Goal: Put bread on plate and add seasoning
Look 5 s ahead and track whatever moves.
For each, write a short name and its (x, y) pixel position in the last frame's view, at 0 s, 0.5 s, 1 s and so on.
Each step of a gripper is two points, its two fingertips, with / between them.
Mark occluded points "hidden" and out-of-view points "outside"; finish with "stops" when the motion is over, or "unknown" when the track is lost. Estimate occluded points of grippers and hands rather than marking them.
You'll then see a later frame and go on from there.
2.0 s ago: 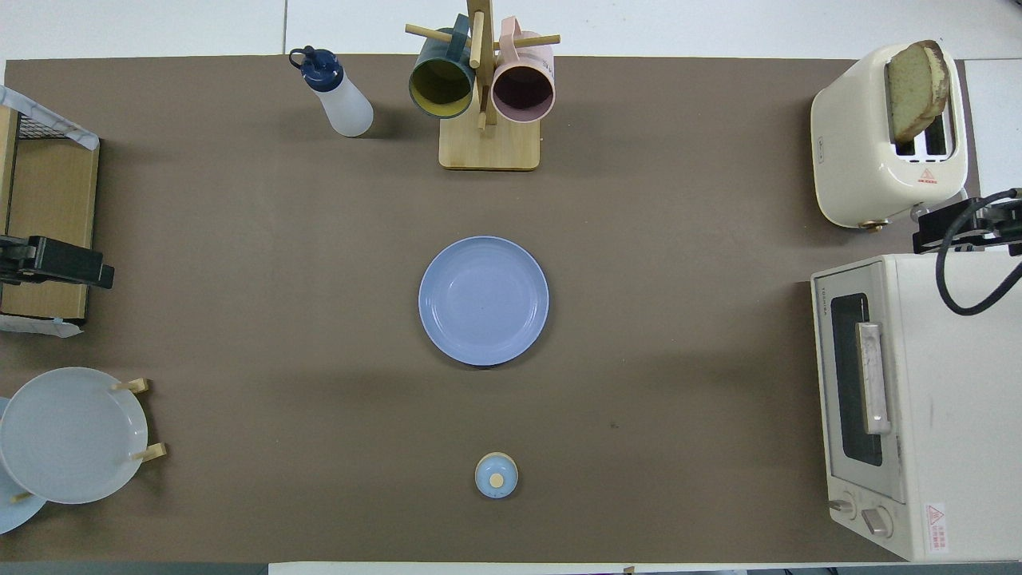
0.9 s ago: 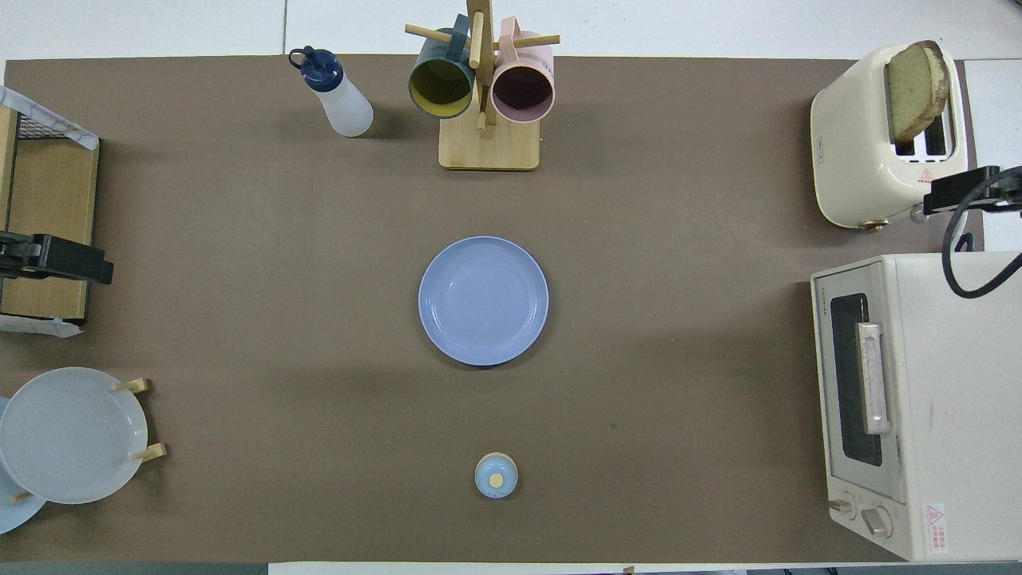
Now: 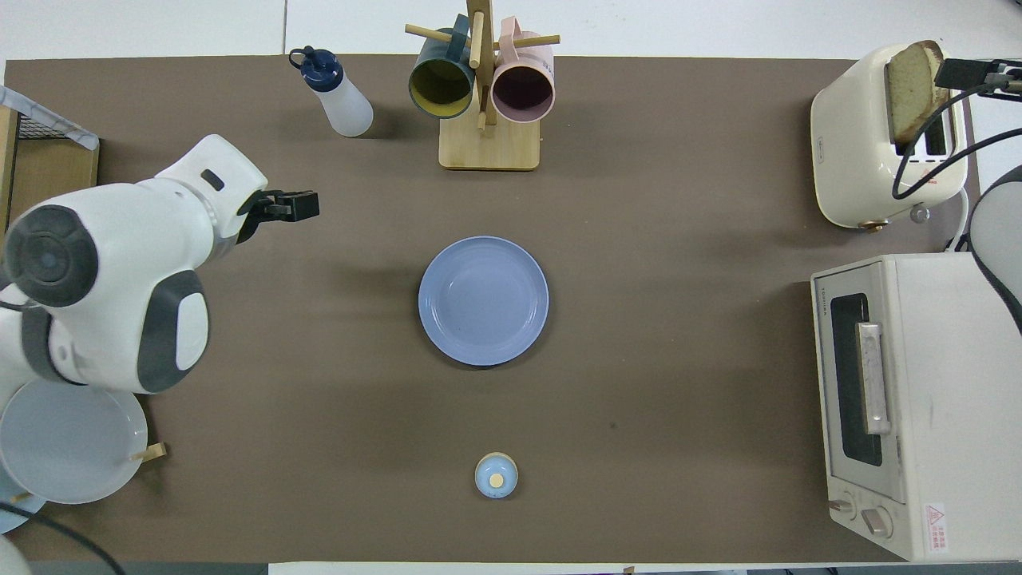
slice of bread: (912, 96) (912, 96) (912, 96) (932, 90) (901, 94) (755, 134) (599, 188) (505, 238) (471, 278) (479, 296) (495, 301)
seasoning bottle with blue cap: (337, 96) (337, 96) (337, 96) (337, 96) (337, 96) (337, 95) (337, 93) (324, 86) (284, 64) (249, 91) (217, 163)
robot's left gripper: (308, 192)/(244, 192) (361, 168)/(306, 165) (358, 124)/(302, 125) (364, 116)/(308, 116) (370, 115)/(314, 114) (372, 107)/(317, 106) (366, 96)/(324, 96) (348, 85)/(316, 87) (306, 63)/(276, 66) (268, 94)/(234, 84) (223, 183)/(193, 158)
robot's right gripper: outside/(942, 69) (970, 80)/(902, 69) (948, 82)/(906, 79) (961, 78)/(953, 79) (955, 58)/(947, 59) (767, 101)/(761, 102) (613, 165)/(607, 164) (508, 223)/(502, 222) (480, 266)/(475, 265) (485, 281)/(480, 280) (520, 293)/(516, 293)

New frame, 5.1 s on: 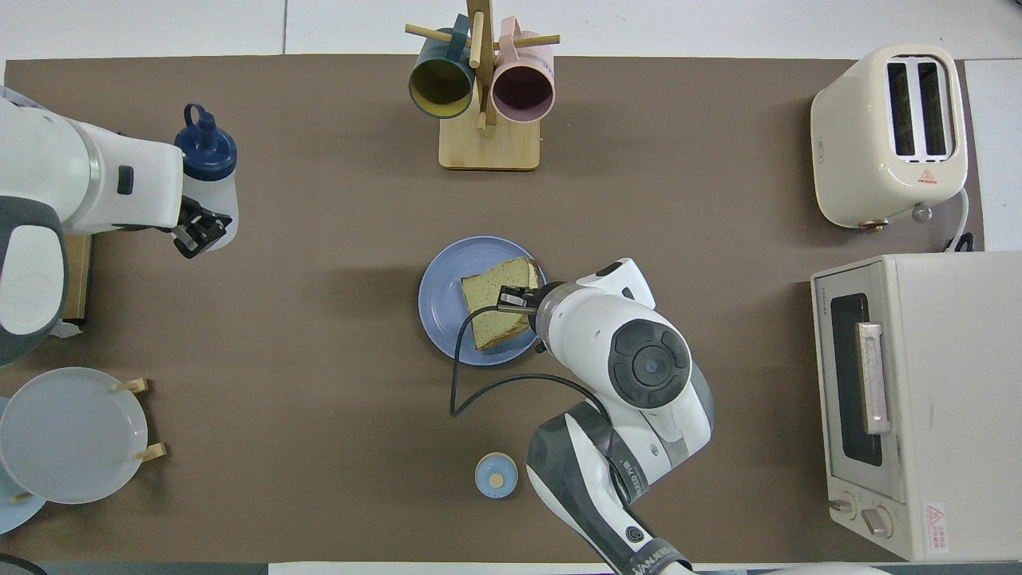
seasoning bottle with blue cap: (208, 184) (268, 263) (293, 293) (302, 307) (307, 313) (308, 315) stops
robot's left gripper: (220, 217)/(195, 188) (265, 293)/(253, 259) (287, 320)/(277, 286) (293, 330)/(287, 295) (299, 336)/(293, 301) (299, 340)/(293, 305) (299, 340)/(293, 305) (306, 341)/(300, 306) stops
robot's right gripper: (529, 295)/(524, 294) (546, 301)/(519, 294) (578, 281)/(522, 265) (567, 264)/(508, 247) (529, 270)/(459, 243) (409, 304)/(354, 286) (379, 302)/(334, 289) (369, 292)/(333, 282) (362, 288)/(329, 278) (358, 289)/(330, 280) (353, 284)/(342, 280)

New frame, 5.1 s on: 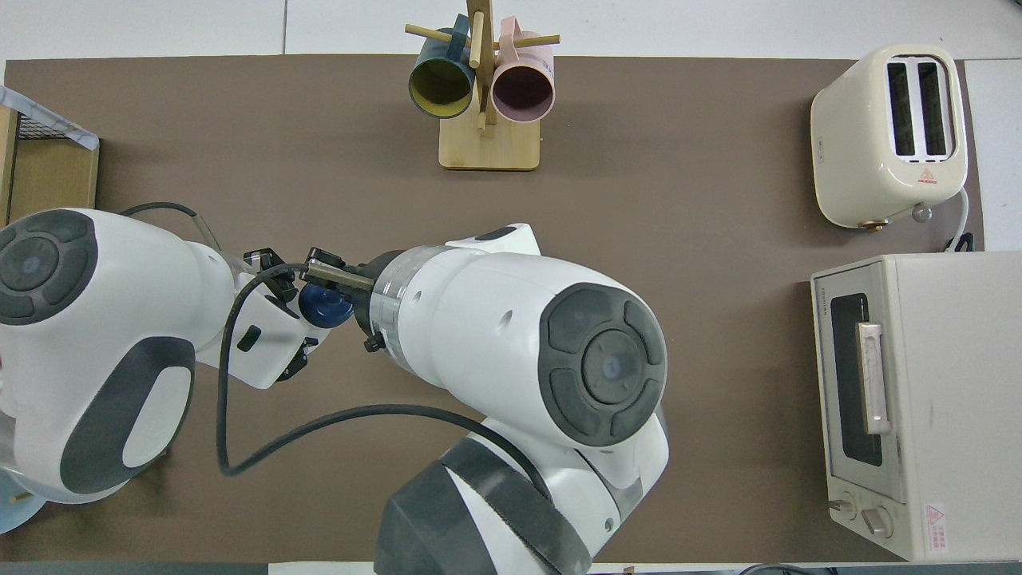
seasoning bottle with blue cap: (315, 318) (318, 318) (321, 319) (326, 315) (350, 297) hidden (380, 267) (375, 275) (382, 277) (390, 268) (399, 266)
robot's left gripper: (307, 338)/(302, 303) (312, 341)/(306, 305) (315, 343)/(310, 307) (312, 336)/(306, 301) (336, 314)/(328, 280) (352, 295)/(348, 263) (360, 273)/(361, 241) (342, 288)/(344, 255) (350, 285)/(355, 253) (362, 270)/(372, 238) (374, 268)/(385, 237)
robot's right gripper: (353, 282)/(343, 278) (355, 262)/(351, 260) (407, 257)/(364, 231) (540, 235)/(476, 194) (719, 228)/(652, 202) (911, 278)/(825, 267) (971, 261)/(884, 257) (978, 257)/(891, 254) (986, 260)/(898, 259) (994, 261)/(906, 259) (999, 261)/(911, 259)

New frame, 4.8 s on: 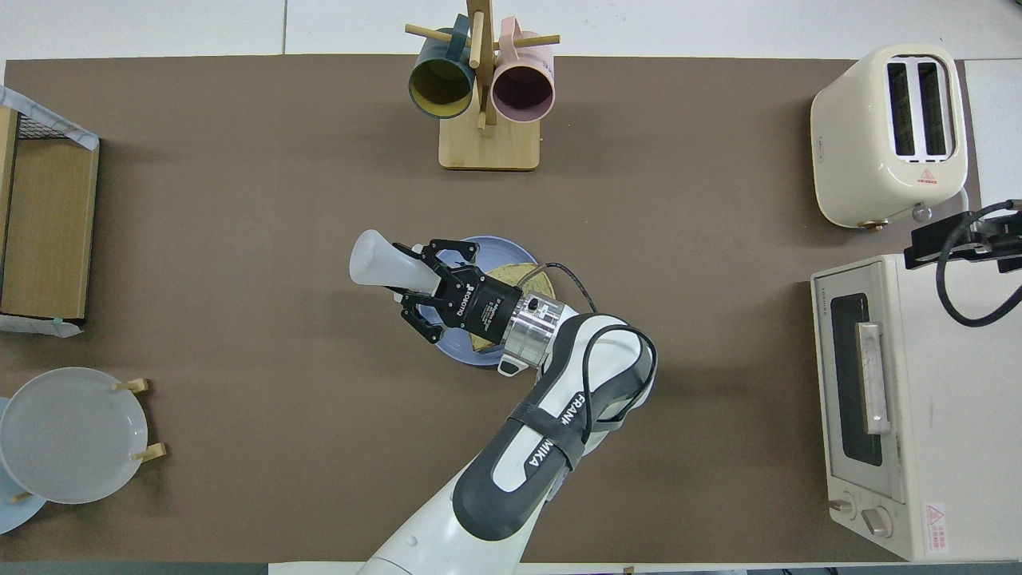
seasoning bottle with blue cap: (407, 273) (383, 251) (428, 270) (400, 248) (418, 256) (411, 260) (421, 268) (409, 260) hidden (313, 121) (281, 94)
robot's left gripper: (380, 276)/(392, 245) (351, 253)/(362, 222) (404, 272)/(417, 242) (344, 235)/(353, 204) (395, 259)/(407, 229) (384, 261)/(395, 231) (393, 270)/(404, 240) (371, 266)/(373, 236) (333, 228)/(313, 199) (320, 146)/(287, 130) (299, 101)/(266, 96)

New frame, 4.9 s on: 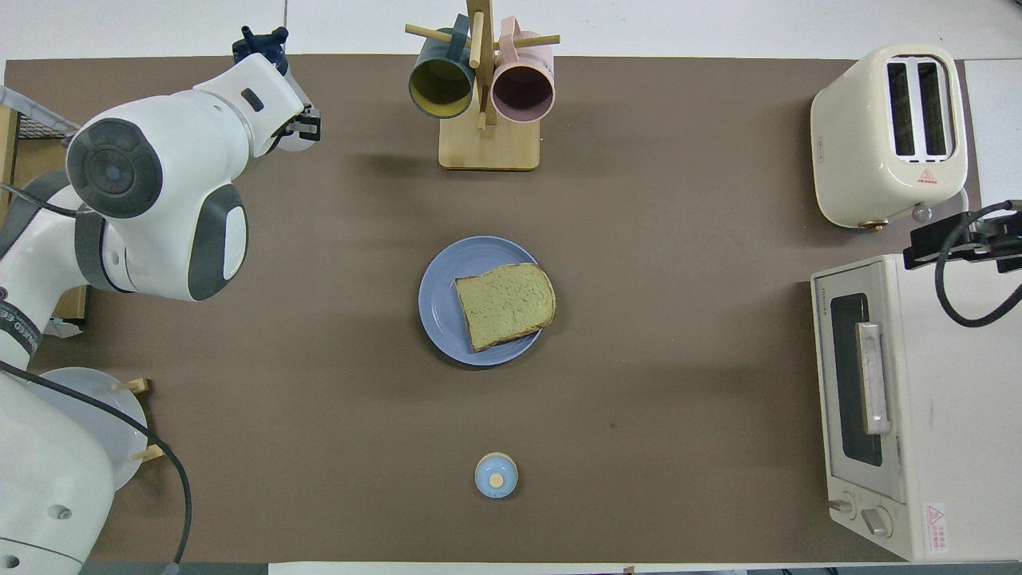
seasoning bottle with blue cap: (279, 94) (288, 91) (295, 84) (303, 78) (312, 77) stops
robot's left gripper: (303, 106)/(269, 100) (311, 98)/(281, 95) (321, 84)/(293, 82) (331, 80)/(304, 78) (335, 80)/(307, 75) (337, 81)/(308, 76) (348, 95)/(294, 86) (334, 127)/(278, 118) (318, 163)/(252, 152) (244, 172)/(161, 162) (215, 182)/(128, 172)

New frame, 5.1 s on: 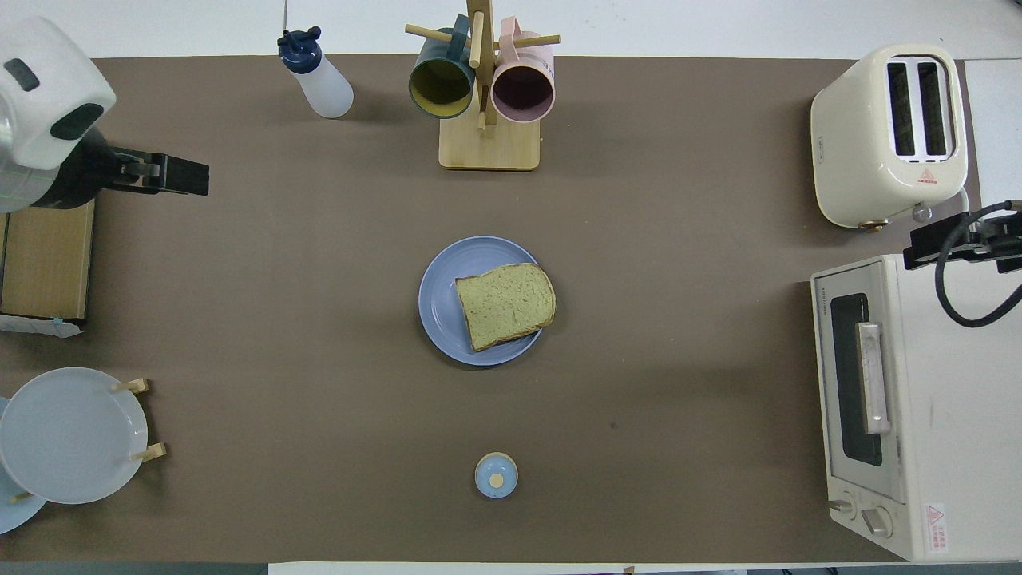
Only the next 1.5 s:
robot's left gripper: (193, 181)/(104, 174) (117, 254)/(24, 251) (138, 262)/(50, 257) (131, 238)/(41, 234)

